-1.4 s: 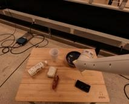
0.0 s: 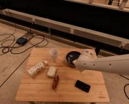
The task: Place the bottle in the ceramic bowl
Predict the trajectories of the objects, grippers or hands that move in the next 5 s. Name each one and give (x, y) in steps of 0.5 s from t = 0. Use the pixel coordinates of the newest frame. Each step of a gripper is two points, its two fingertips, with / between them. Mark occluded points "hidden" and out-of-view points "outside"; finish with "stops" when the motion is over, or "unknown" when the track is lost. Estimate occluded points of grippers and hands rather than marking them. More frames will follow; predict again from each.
robot's right gripper: (82, 75)/(73, 64) (78, 76)/(68, 65) (68, 77)/(57, 67) (56, 75)/(44, 67) (46, 74)/(33, 67) (36, 75)/(21, 69) (34, 75)/(19, 70) stops

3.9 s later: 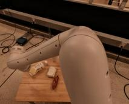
small plastic bottle with white label: (37, 69) (37, 69) (37, 69) (37, 69) (37, 69) (37, 69) (37, 69) (37, 69) (36, 68) (34, 67) (30, 63)
robot's right gripper: (34, 75)/(19, 70) (34, 75)/(19, 70) (34, 75)/(19, 70) (35, 74)/(21, 68) (38, 70)/(25, 64) (38, 70)/(26, 64) (40, 70)/(29, 64) (41, 71)/(31, 65) (41, 71)/(34, 68) (37, 69)/(34, 67) (33, 65)/(30, 64)

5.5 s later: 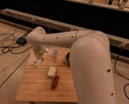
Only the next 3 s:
small plastic bottle with white label: (39, 59) (51, 54) (60, 50) (67, 51) (71, 53) (73, 53) (74, 53)
robot's right gripper: (42, 61)/(38, 60) (53, 56)/(50, 54) (62, 52)/(59, 51) (68, 54)/(65, 52) (72, 55)/(70, 54) (77, 56)/(70, 52) (78, 57)/(71, 51)

